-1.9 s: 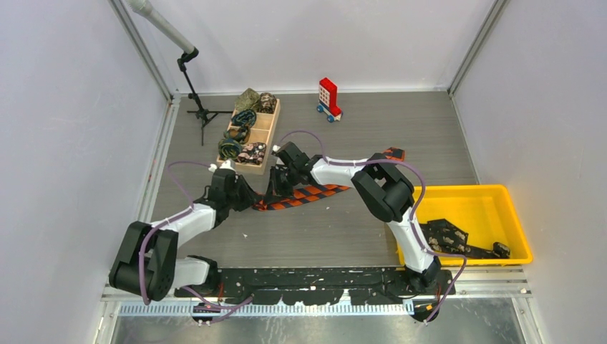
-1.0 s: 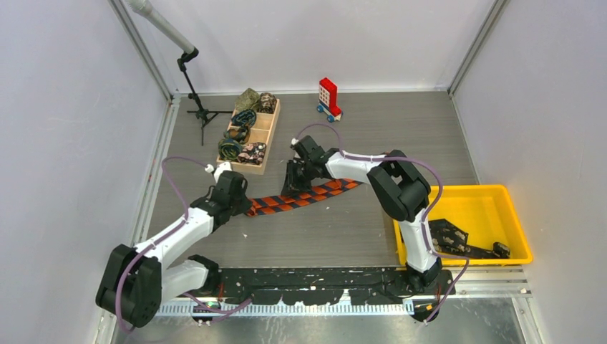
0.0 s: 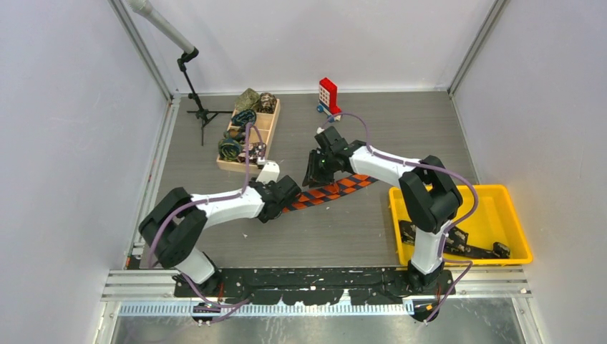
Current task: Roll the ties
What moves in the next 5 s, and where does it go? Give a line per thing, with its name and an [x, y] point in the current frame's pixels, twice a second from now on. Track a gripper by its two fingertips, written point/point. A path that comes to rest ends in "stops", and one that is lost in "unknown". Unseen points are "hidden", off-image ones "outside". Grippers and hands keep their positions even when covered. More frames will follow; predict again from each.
robot's left gripper: [248, 199]/[252, 199] [253, 200]/[256, 200] [257, 200]/[260, 201] [260, 201]/[266, 203] [264, 203]/[272, 204] [267, 202]/[277, 203] [258, 192]/[271, 191] [229, 206]/[244, 203] [232, 211]/[244, 207] [236, 211]/[249, 208] [245, 212]/[261, 207]
robot's right gripper: [304, 185]/[309, 186] [312, 184]/[318, 185] [313, 182]/[319, 184] [314, 183]/[319, 184] [313, 183]/[319, 184] [311, 184]/[317, 186] [296, 189]/[303, 191] [264, 200]/[274, 201] [266, 204]/[270, 204] [270, 206]/[272, 206] [273, 205]/[275, 205]

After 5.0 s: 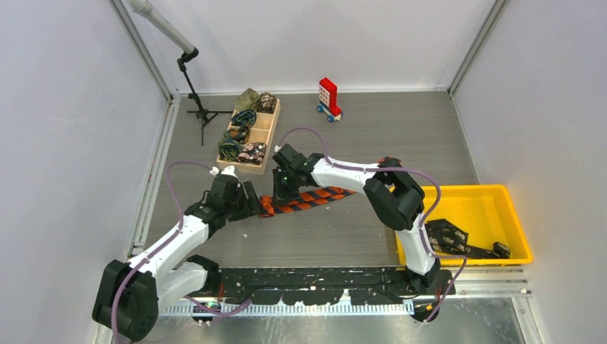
robot's left gripper: [246, 211]/[261, 206] [252, 210]/[264, 205] [259, 207]/[265, 205] [252, 205]/[259, 203] [246, 202]/[253, 201] [244, 200]/[251, 200] [245, 198]/[251, 199] [249, 198]/[254, 199] [254, 200]/[261, 201] [256, 200]/[265, 202] [260, 201]/[272, 203]
robot's right gripper: [273, 205]/[275, 205] [275, 208]/[276, 208] [275, 208]/[277, 208] [279, 199]/[281, 199] [295, 195]/[297, 195] [303, 193]/[305, 193] [313, 186]/[318, 187] stops

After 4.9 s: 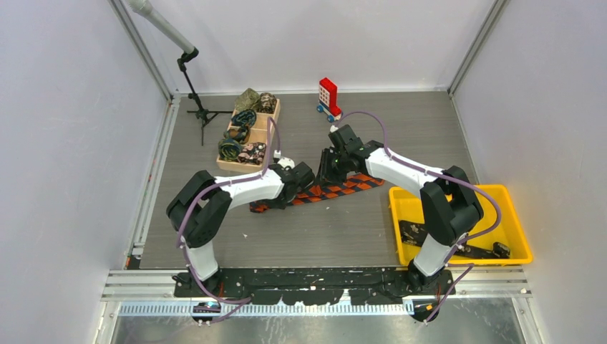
robot's left gripper: [260, 201]/[271, 203] [262, 200]/[274, 202] [262, 196]/[273, 197] [240, 196]/[255, 195] [228, 206]/[243, 202] [233, 207]/[245, 202] [236, 207]/[248, 202] [237, 207]/[249, 202] [239, 206]/[254, 200] [245, 205]/[259, 199] [250, 202]/[260, 197]
robot's right gripper: [316, 184]/[322, 185] [313, 181]/[319, 183] [306, 181]/[312, 182] [289, 188]/[295, 189] [265, 196]/[271, 196] [262, 200]/[267, 200] [262, 200]/[268, 200] [262, 201]/[267, 201] [265, 201]/[268, 200] stops

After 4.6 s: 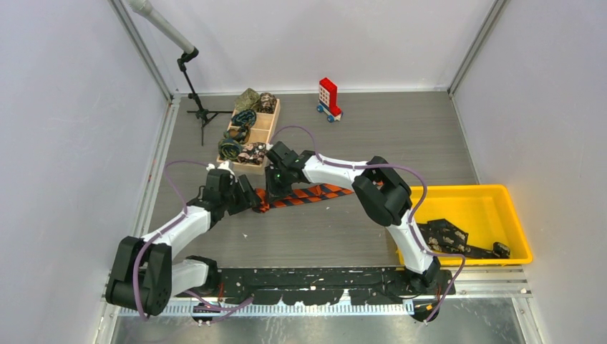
robot's left gripper: [247, 205]/[260, 199] [251, 201]/[261, 196] [255, 199]/[259, 197] [250, 202]/[255, 199] [247, 202]/[252, 200] [246, 199]/[252, 198] [245, 197]/[251, 197] [247, 196]/[253, 196] [253, 196]/[259, 197] [254, 197]/[265, 200] [258, 196]/[270, 198]
robot's right gripper: [267, 201]/[270, 201] [268, 202]/[271, 202] [268, 201]/[273, 201] [289, 187]/[295, 188] [295, 197]/[300, 197] [297, 197]/[302, 198] [301, 197]/[306, 197] [306, 198]/[311, 198] stops

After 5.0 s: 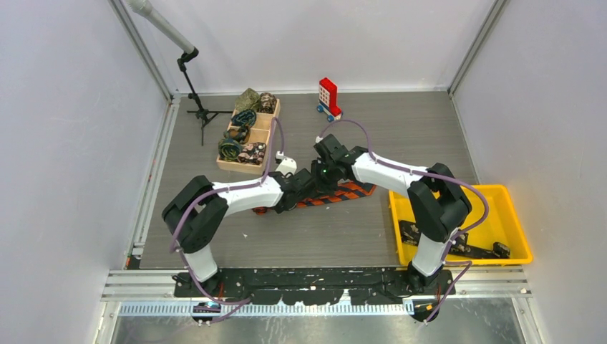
robot's left gripper: [258, 196]/[270, 199] [259, 193]/[271, 195] [249, 221]/[253, 221] [251, 228]/[253, 227] [256, 223]/[257, 222] [255, 219]/[256, 218] [256, 214]/[257, 213] [257, 210]/[257, 209] stops
robot's right gripper: [310, 196]/[315, 196] [300, 180]/[305, 181] [275, 175]/[278, 175] [262, 179]/[263, 179] [255, 188]/[256, 188] [255, 191]/[255, 191] [255, 192]/[256, 193] [256, 193]/[256, 193] [256, 192]/[257, 193] [257, 186]/[264, 187] [263, 181]/[271, 182]

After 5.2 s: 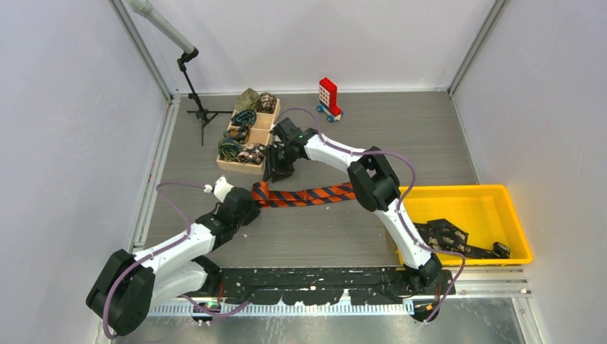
robot's left gripper: [257, 207]/[258, 206] [246, 212]/[248, 211] [229, 210]/[232, 209] [226, 211]/[233, 208] [230, 206]/[250, 203] [240, 198]/[259, 193] [250, 198]/[264, 193] [259, 196]/[265, 194] [258, 198]/[262, 197] [248, 196]/[254, 196] [248, 194]/[254, 194]
robot's right gripper: [264, 181]/[272, 182] [252, 171]/[261, 171] [247, 190]/[249, 189] [261, 195]/[262, 195] [268, 197]/[269, 197] [271, 197]/[271, 197] [271, 198]/[271, 198] [271, 198]/[272, 198] [270, 195]/[272, 195] [282, 185]/[285, 185] [313, 183]/[315, 183]

